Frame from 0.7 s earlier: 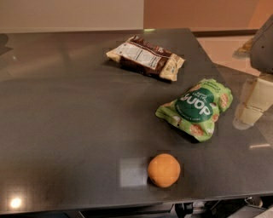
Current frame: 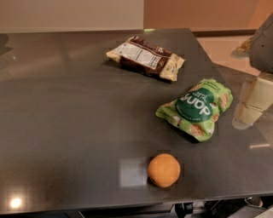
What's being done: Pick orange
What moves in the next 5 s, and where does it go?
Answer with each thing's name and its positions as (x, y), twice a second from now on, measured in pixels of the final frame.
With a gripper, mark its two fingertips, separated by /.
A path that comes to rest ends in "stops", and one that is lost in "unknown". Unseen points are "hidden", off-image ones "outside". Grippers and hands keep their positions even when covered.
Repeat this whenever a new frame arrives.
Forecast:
orange: (164, 170) (164, 170) (164, 170) (164, 170) (164, 170) (164, 170) (164, 170) (164, 170) (164, 168) (164, 163) (163, 150)
robot gripper: (232, 54)/(236, 127) (215, 62)/(227, 137) (197, 77)/(217, 155) (179, 96)/(206, 177) (166, 108)/(197, 191) (157, 118)/(189, 201) (147, 127)/(181, 210) (147, 133)/(177, 207) (148, 143)/(168, 195) (151, 147)/(163, 182) (150, 134)/(162, 168)

